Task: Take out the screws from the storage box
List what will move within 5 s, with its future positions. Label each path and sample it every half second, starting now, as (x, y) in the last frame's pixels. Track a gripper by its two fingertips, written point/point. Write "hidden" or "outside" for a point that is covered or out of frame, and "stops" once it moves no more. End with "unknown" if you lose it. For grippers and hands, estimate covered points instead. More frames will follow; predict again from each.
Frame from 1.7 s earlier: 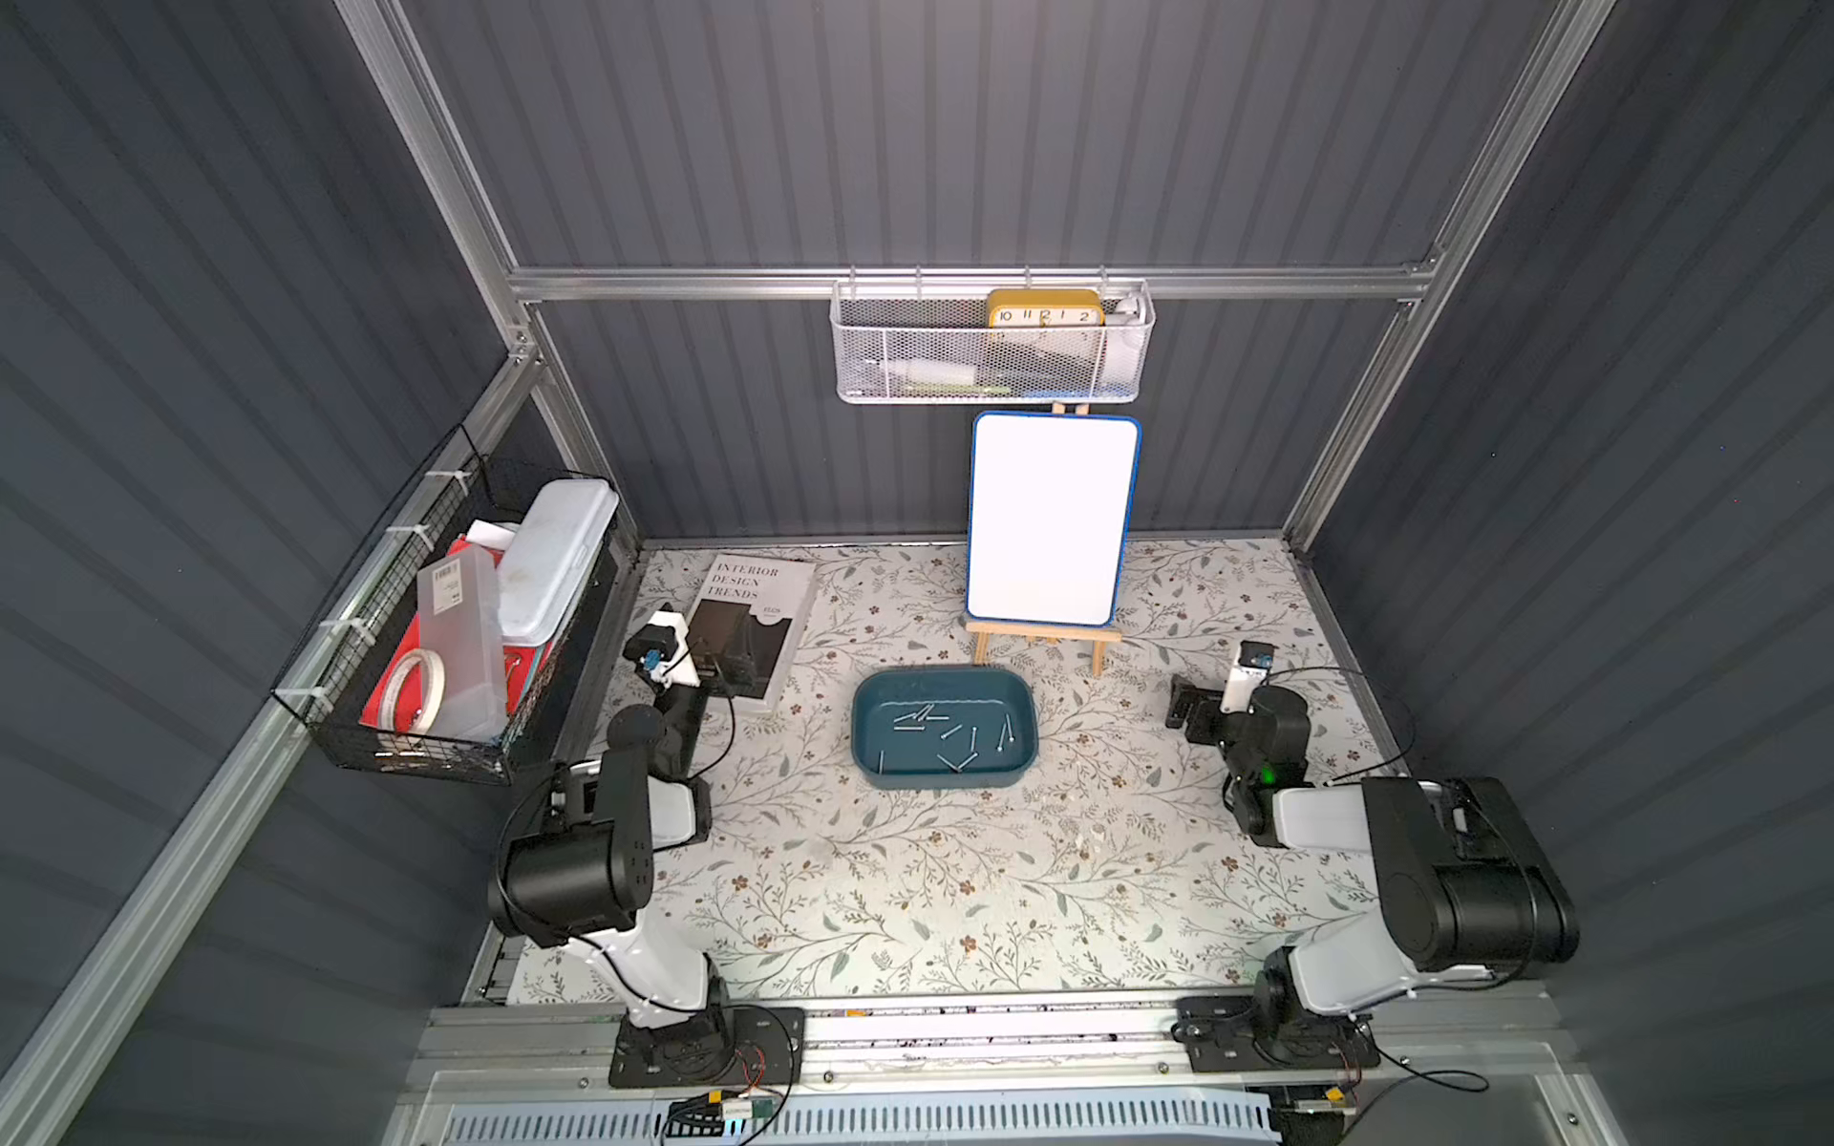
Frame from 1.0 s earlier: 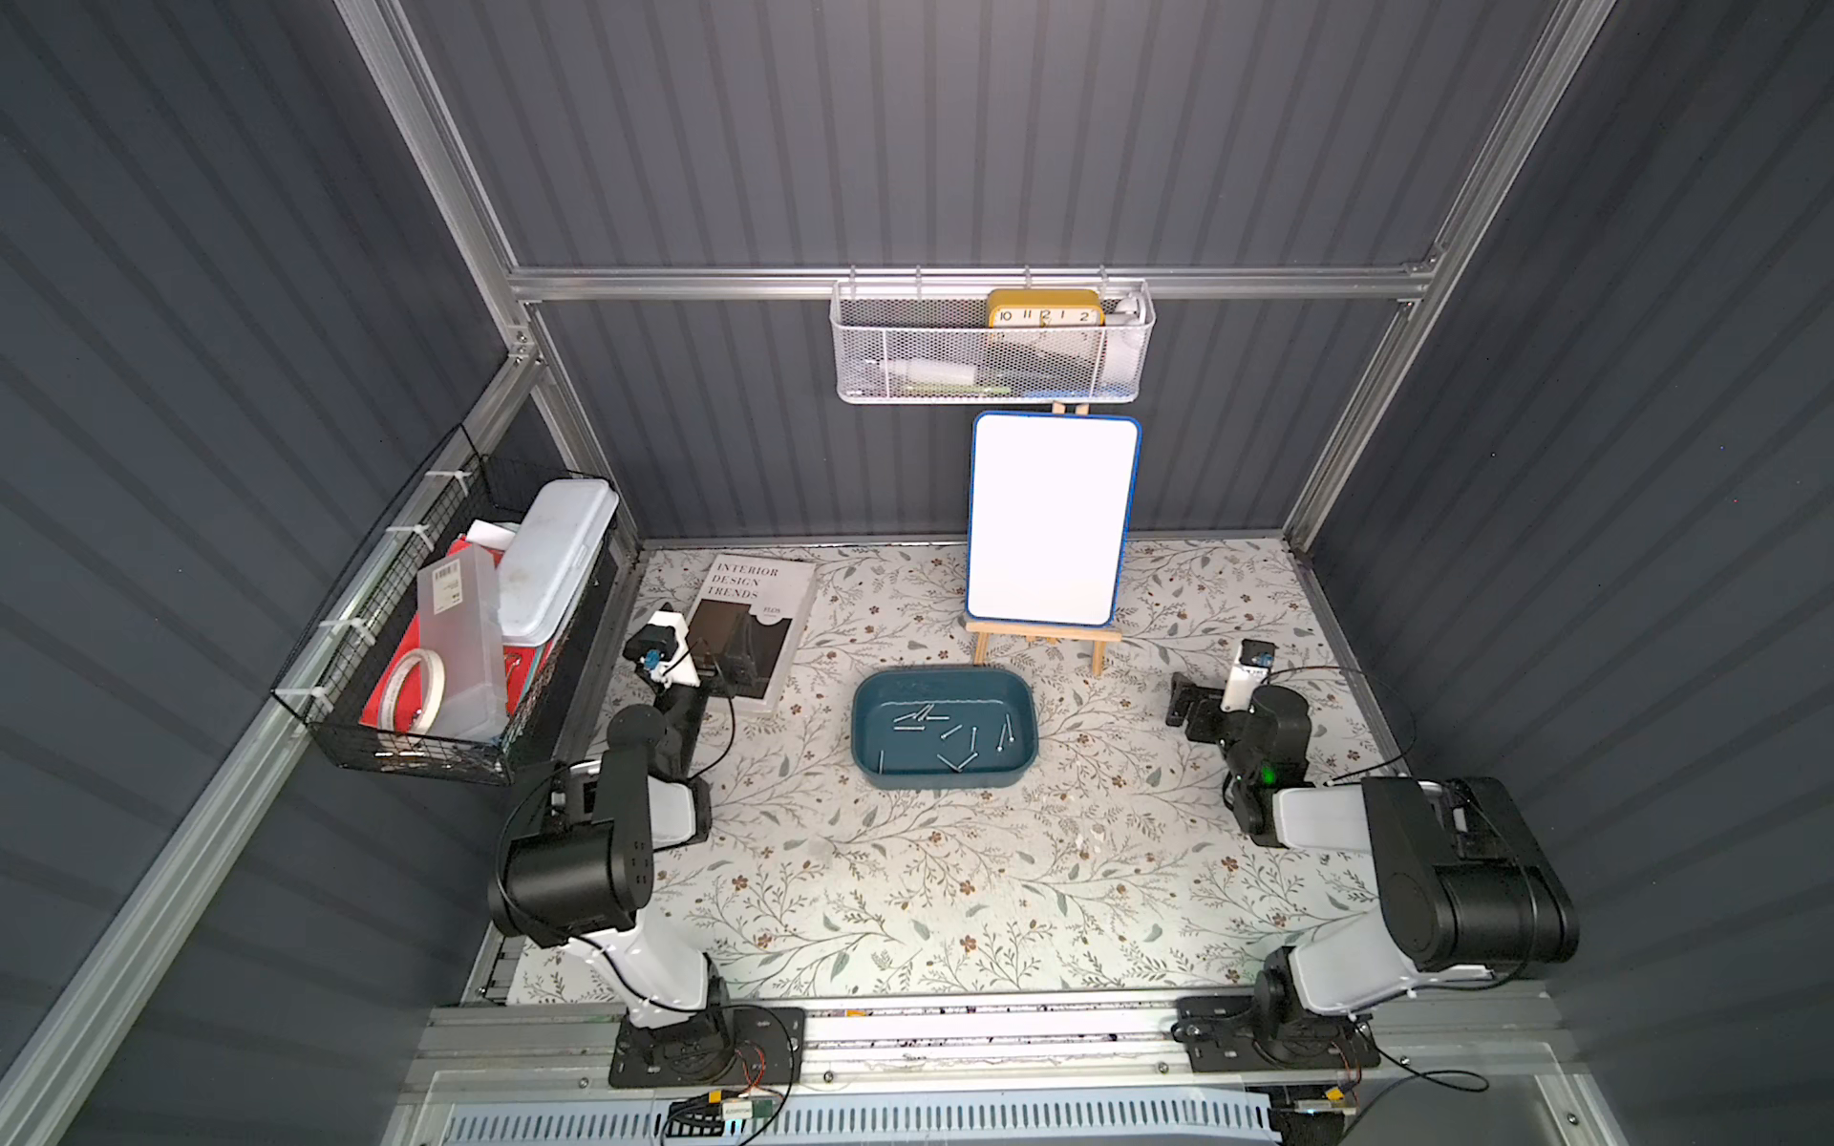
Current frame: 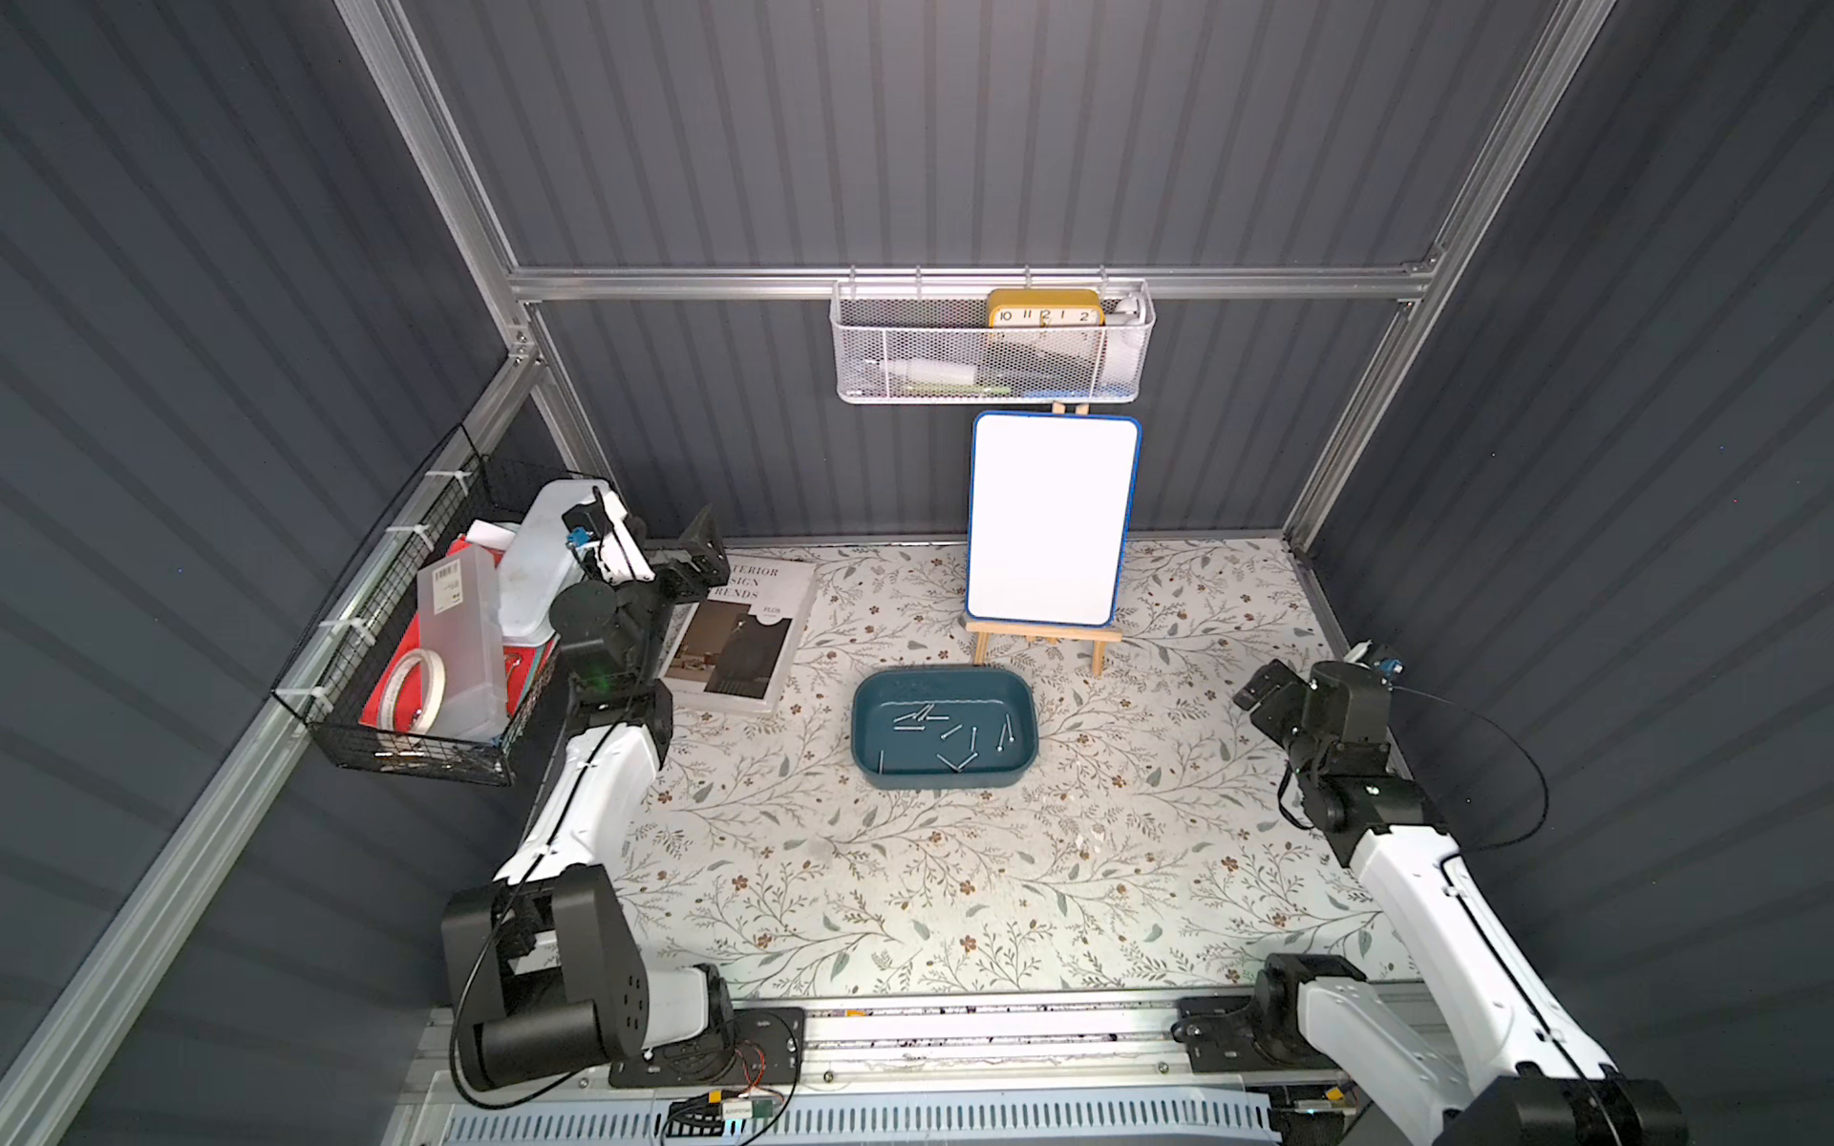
robot's left gripper: (645, 520)/(715, 510) (717, 517)/(785, 512) (726, 546)/(794, 542) (760, 599)/(817, 592) (777, 619)/(827, 610) (796, 643)/(841, 630) (801, 661)/(841, 642) (804, 674)/(843, 654) stops
robot's right gripper: (1260, 672)/(1322, 721) (1221, 687)/(1290, 726) (1021, 695)/(1075, 693) (952, 730)/(988, 714) (938, 726)/(961, 709) (929, 736)/(950, 719) (930, 730)/(949, 713) stops

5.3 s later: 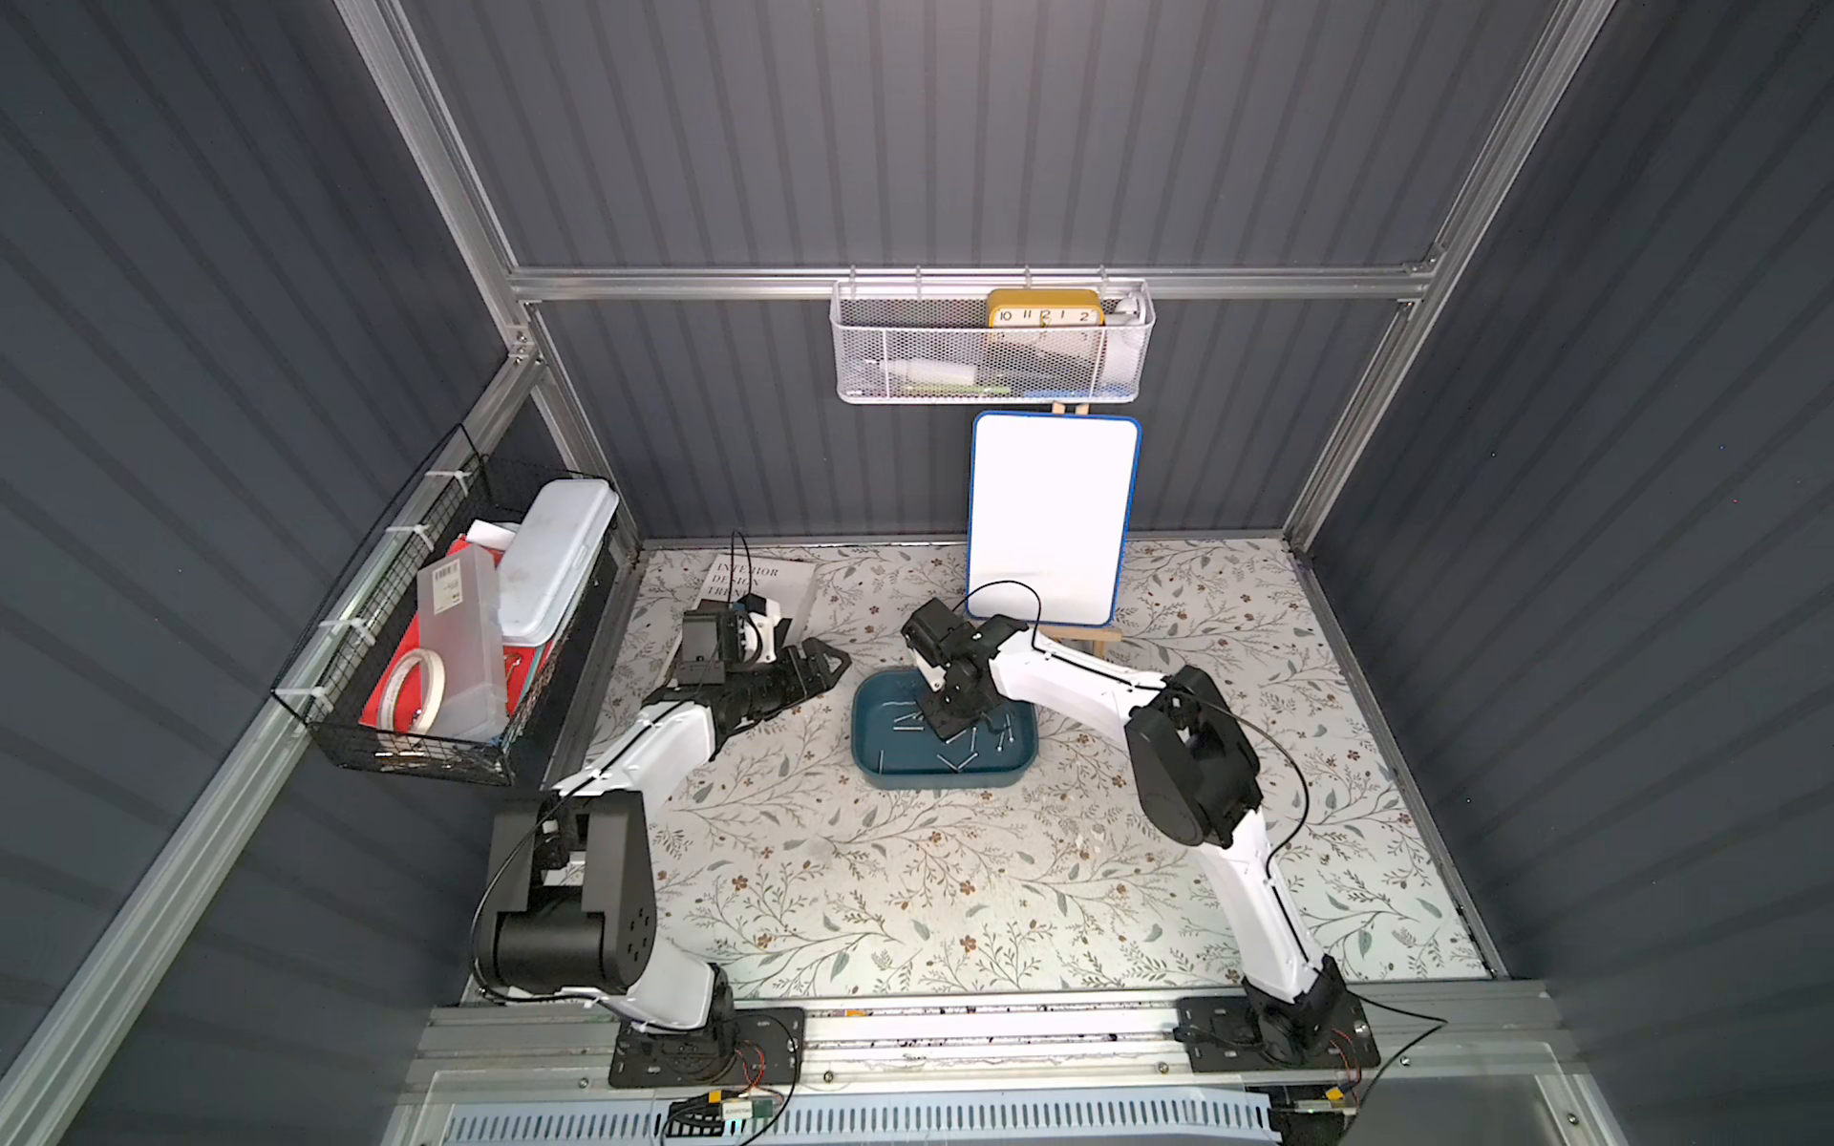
robot's right gripper: (946, 721)/(948, 720) (950, 698)/(953, 697) (1010, 700)/(1013, 699) (1103, 738)/(1107, 737) (1090, 760)/(1093, 760) (1086, 767)/(1096, 767) (1089, 748)/(1103, 748) (1078, 690)/(1095, 692) (977, 708)/(993, 710) (920, 691)/(936, 694) (913, 715)/(930, 717)

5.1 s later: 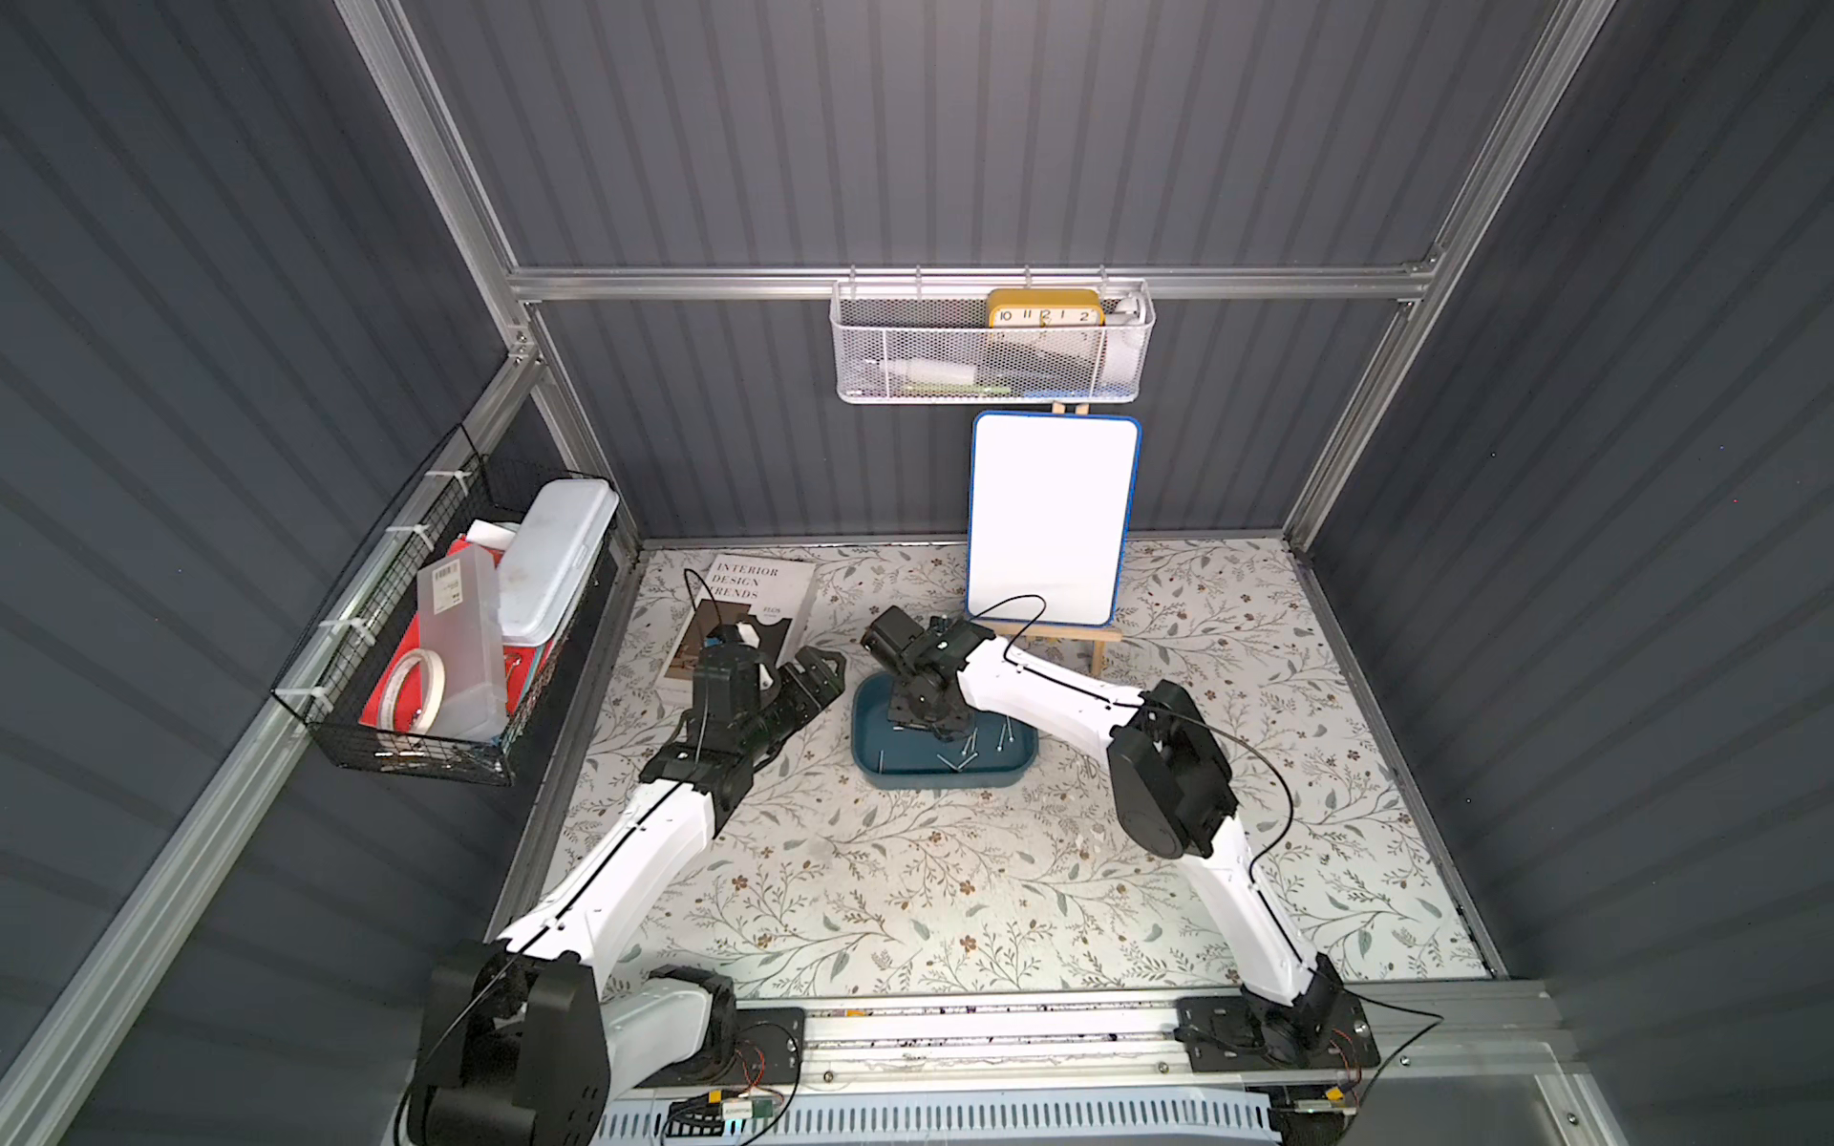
robot's right gripper: (913, 717)/(930, 719) (915, 704)/(932, 707) (917, 714)/(931, 717) (925, 717)/(936, 718) (933, 716)/(938, 717) (939, 714)/(943, 714) (950, 709)/(954, 709) (974, 702)/(978, 702) (1083, 710)/(1088, 710) (1106, 756)/(1110, 756) (1099, 767)/(1106, 767)

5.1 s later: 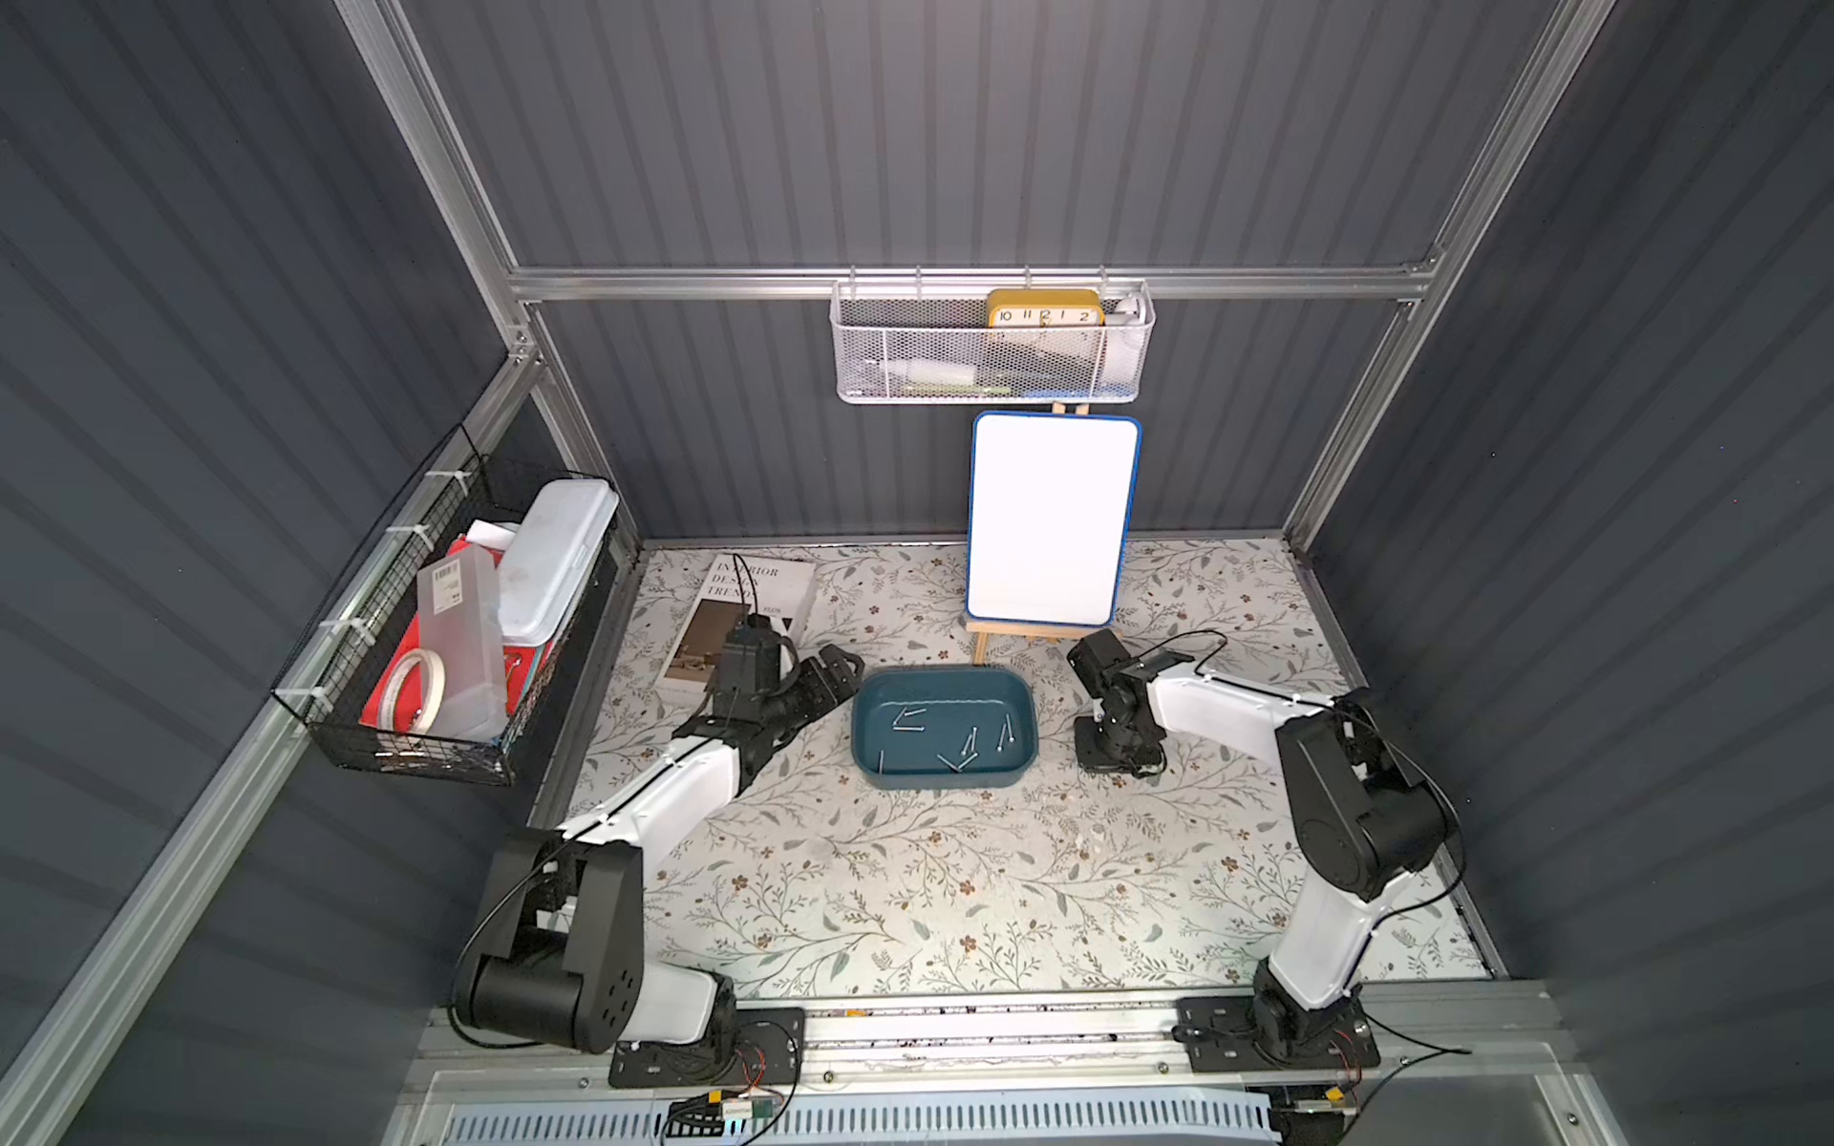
robot's right gripper: (1098, 766)/(1108, 766) (1098, 756)/(1119, 756) (1034, 691)/(1057, 689) (991, 732)/(1011, 728) (999, 730)/(1016, 727) (1002, 736)/(1019, 733) (998, 728)/(1007, 728) (989, 722)/(997, 722) stops

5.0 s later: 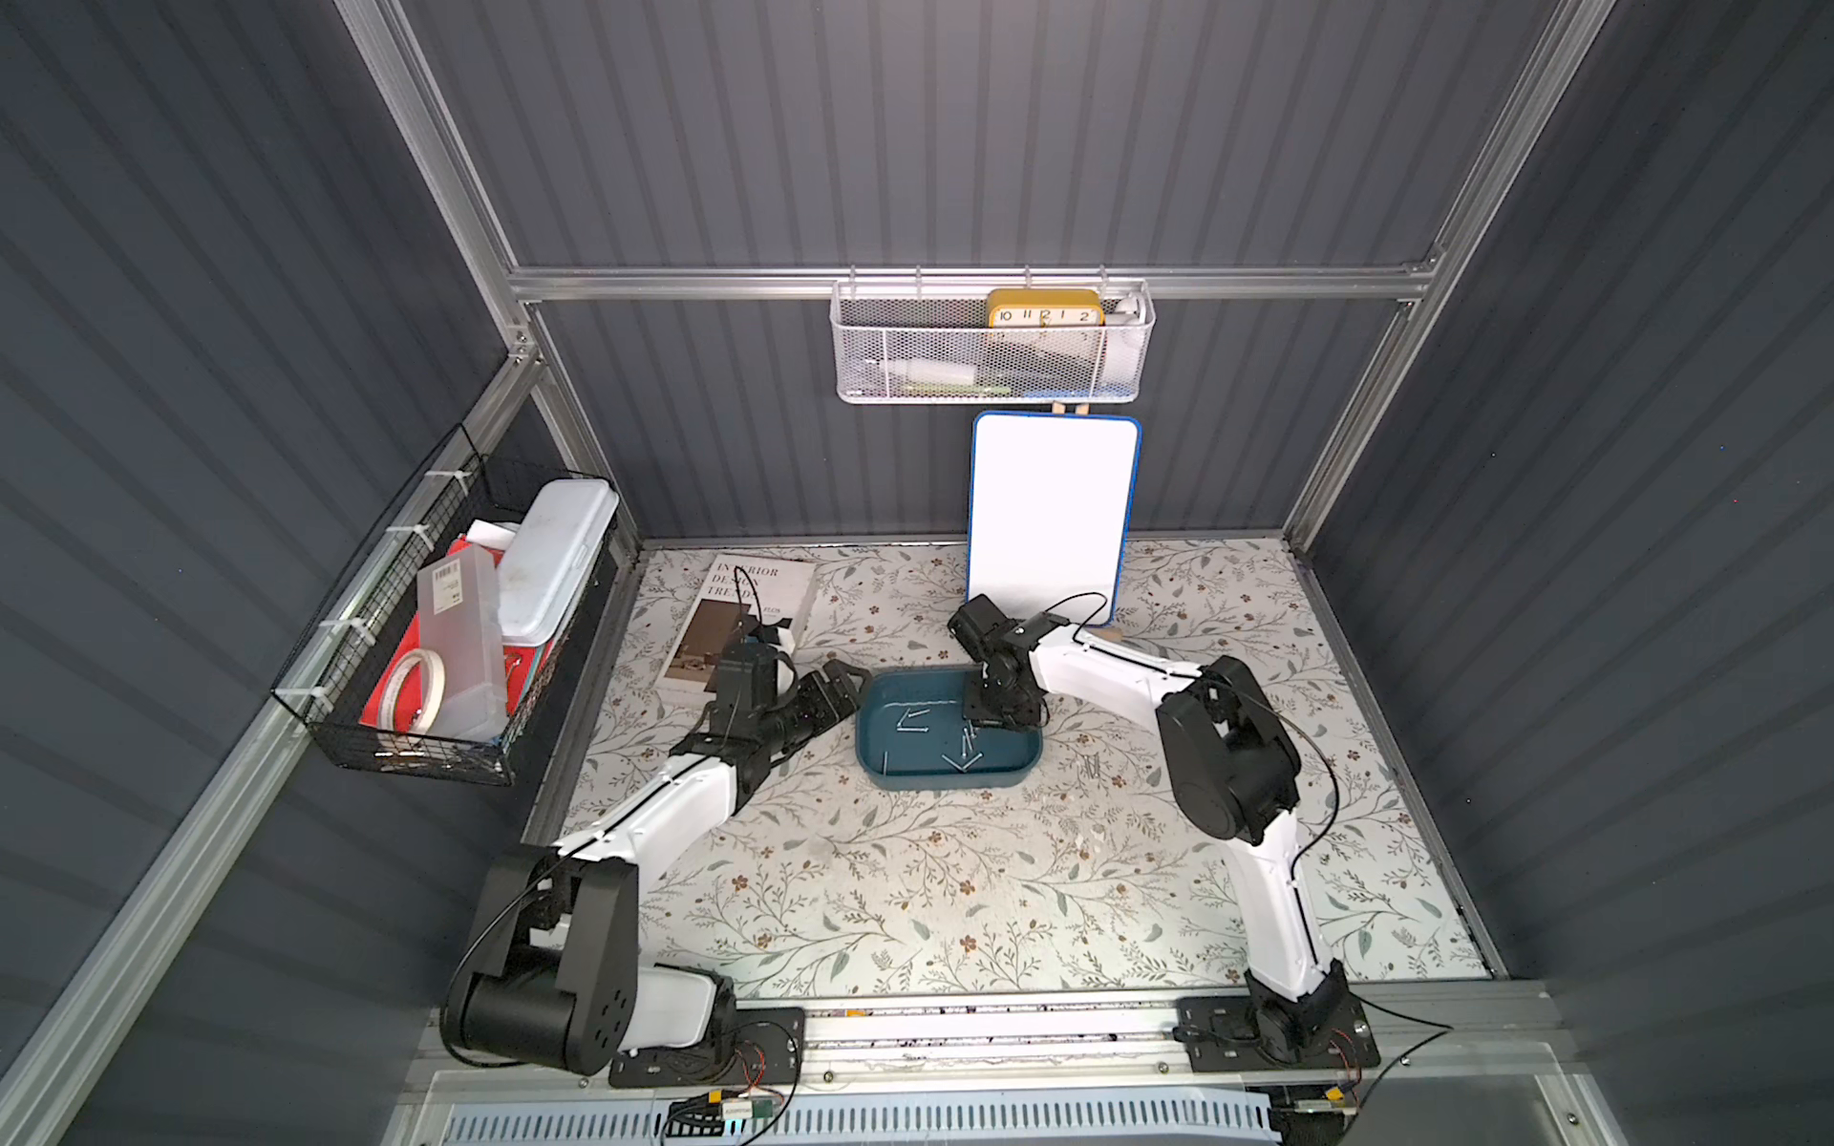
robot's right gripper: (980, 721)/(995, 722) (976, 704)/(993, 705) (977, 715)/(992, 716) (980, 721)/(992, 721) (984, 723)/(989, 723) (983, 723)/(988, 723) (979, 722)/(983, 722) (979, 726)/(983, 726) (983, 715)/(988, 715) (1050, 676)/(1055, 677) (1123, 746)/(1127, 747)

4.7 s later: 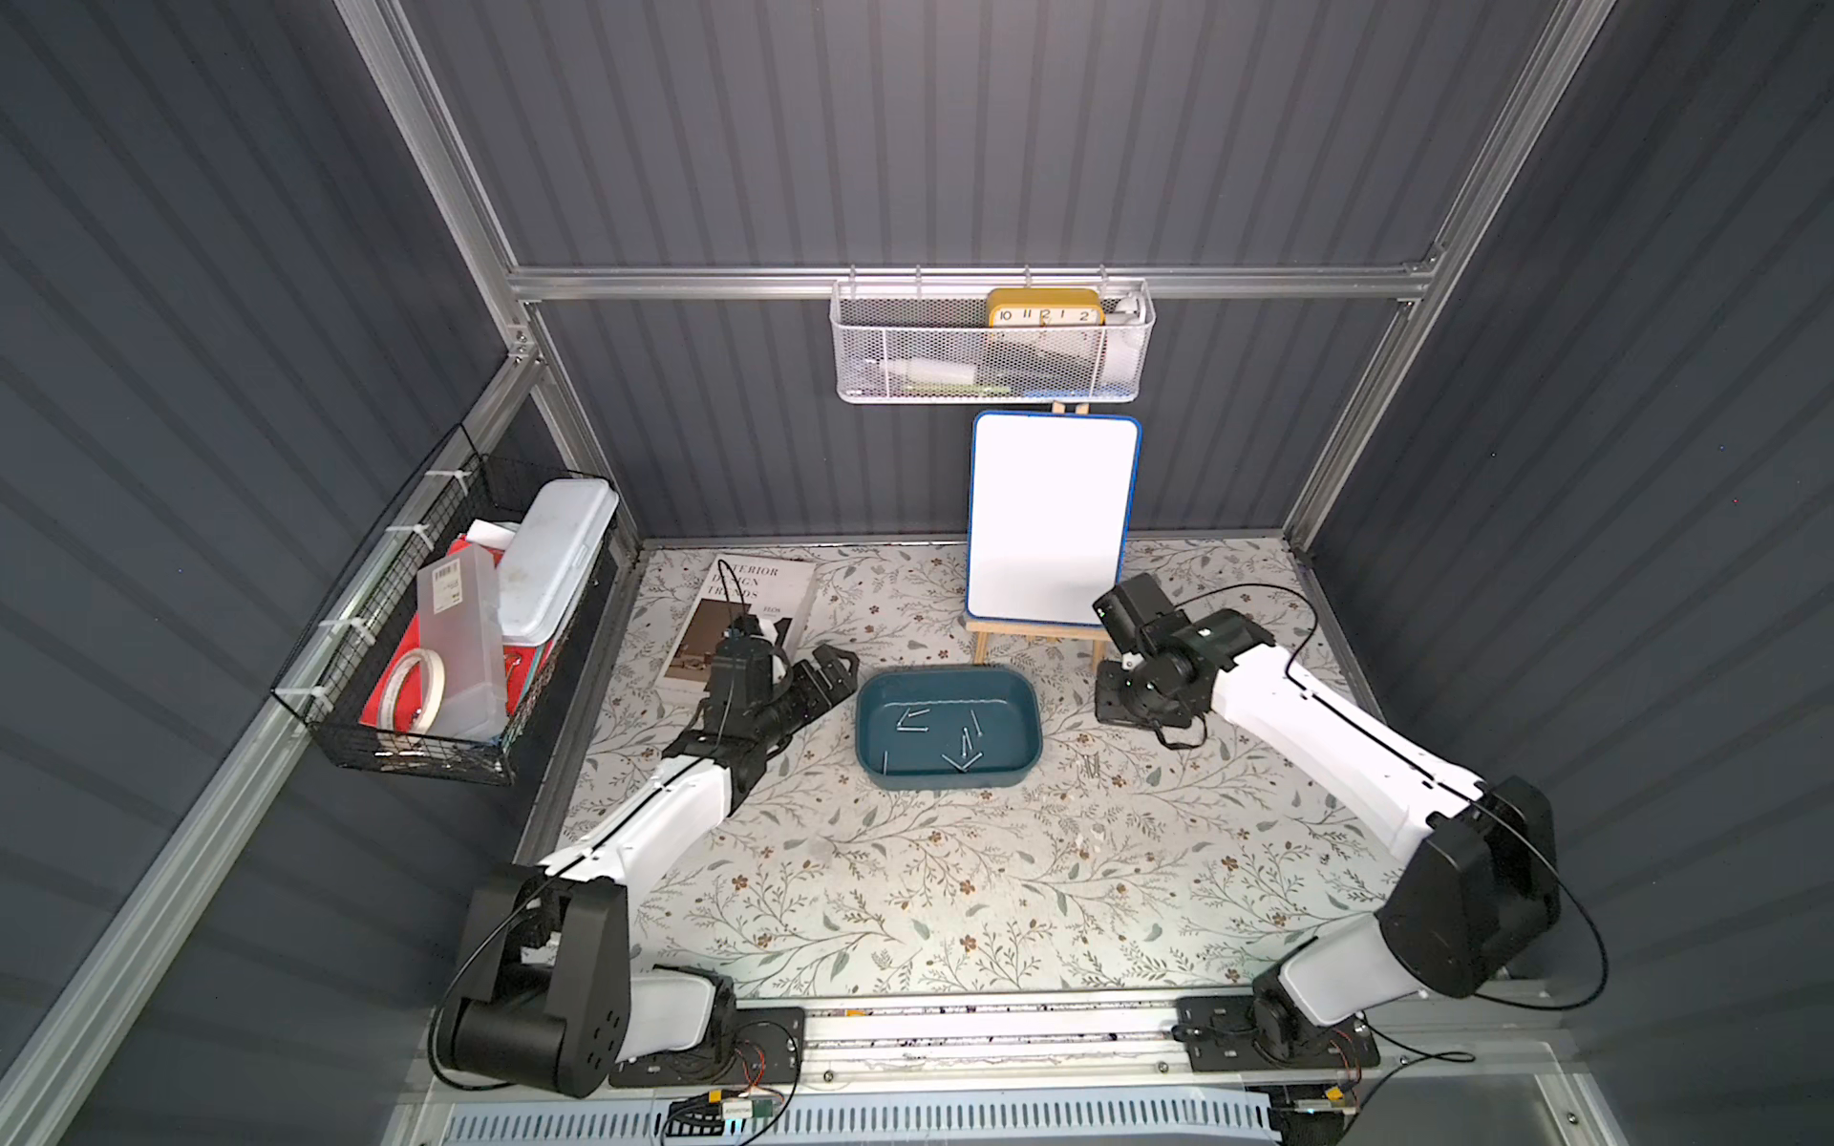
robot's left gripper: (809, 694)/(856, 660) (812, 694)/(859, 660) (812, 709)/(859, 674) (812, 709)/(859, 674) (813, 705)/(859, 671) (818, 716)/(863, 683) (834, 730)/(875, 701) stops
robot's right gripper: (1116, 711)/(1121, 712) (1119, 768)/(1123, 769) (1109, 774)/(1115, 775) (1103, 771)/(1117, 773) (1103, 723)/(1124, 726) (970, 705)/(995, 703) (969, 730)/(992, 727) (967, 728)/(983, 727) (974, 728)/(983, 727) (972, 719)/(976, 718) (980, 710)/(984, 709)

